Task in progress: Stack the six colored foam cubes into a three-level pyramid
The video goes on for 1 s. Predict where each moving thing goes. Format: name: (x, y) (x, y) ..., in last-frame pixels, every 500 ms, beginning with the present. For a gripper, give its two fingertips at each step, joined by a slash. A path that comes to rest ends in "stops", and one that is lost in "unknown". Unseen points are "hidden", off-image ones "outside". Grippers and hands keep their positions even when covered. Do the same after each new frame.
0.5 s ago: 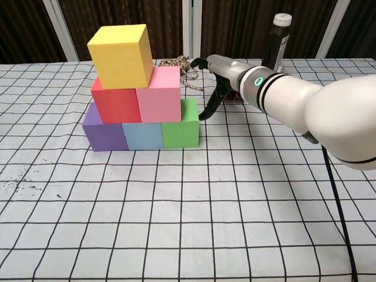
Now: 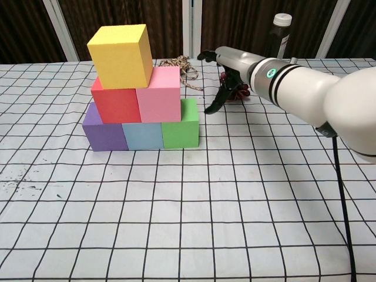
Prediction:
black two-finger robot gripper: (205, 112)/(198, 58) (278, 76)/(260, 3) outside

